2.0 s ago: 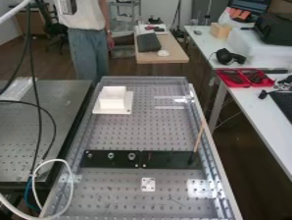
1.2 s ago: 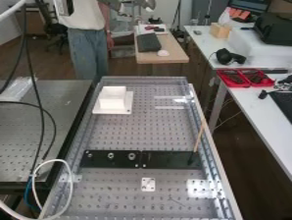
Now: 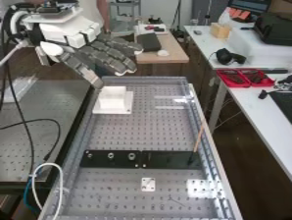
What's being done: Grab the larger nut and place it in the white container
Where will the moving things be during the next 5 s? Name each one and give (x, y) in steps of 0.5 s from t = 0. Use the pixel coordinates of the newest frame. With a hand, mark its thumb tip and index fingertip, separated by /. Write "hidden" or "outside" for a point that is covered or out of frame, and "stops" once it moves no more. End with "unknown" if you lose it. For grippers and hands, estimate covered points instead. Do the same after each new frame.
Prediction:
white and grey robot hand: (103, 51)/(141, 49) (89, 106)/(118, 112) (89, 129)/(105, 140) (95, 142)/(106, 149) (99, 147)/(109, 154) (103, 152)/(112, 158) (105, 153)/(113, 159) (106, 154)/(113, 160) (106, 155)/(113, 161) stops
human hand in black glove on the left: outside (69, 14)/(75, 16) (74, 25)/(78, 28) (79, 31)/(81, 35) (80, 33)/(82, 36) (81, 34)/(83, 38) (82, 35)/(83, 39) (82, 36)/(83, 40) stops

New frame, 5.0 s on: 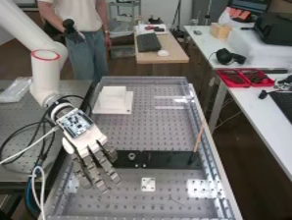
white and grey robot hand: (108, 155)/(113, 161) (108, 155)/(113, 160) (108, 155)/(113, 160) (109, 151)/(115, 156) (115, 137)/(122, 140) (128, 104)/(136, 103) (138, 82)/(147, 79) (128, 83)/(141, 79) (125, 76)/(143, 71) (127, 62)/(152, 58) (128, 48)/(160, 44)
human hand in black glove on the left: (83, 38)/(84, 41) (83, 38)/(84, 41) (83, 38)/(84, 41) (83, 35)/(85, 38) (85, 28)/(88, 30) (88, 18)/(92, 19) (87, 15)/(92, 17) (83, 18)/(87, 20) outside outside outside

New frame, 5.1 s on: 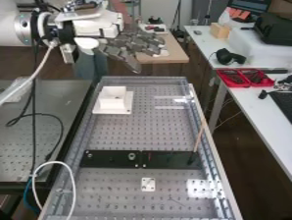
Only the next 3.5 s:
white and grey robot hand: (129, 46)/(162, 41) (129, 47)/(162, 44) (129, 48)/(163, 47) (129, 49)/(164, 48) (131, 46)/(166, 46) (134, 43)/(168, 43) stops

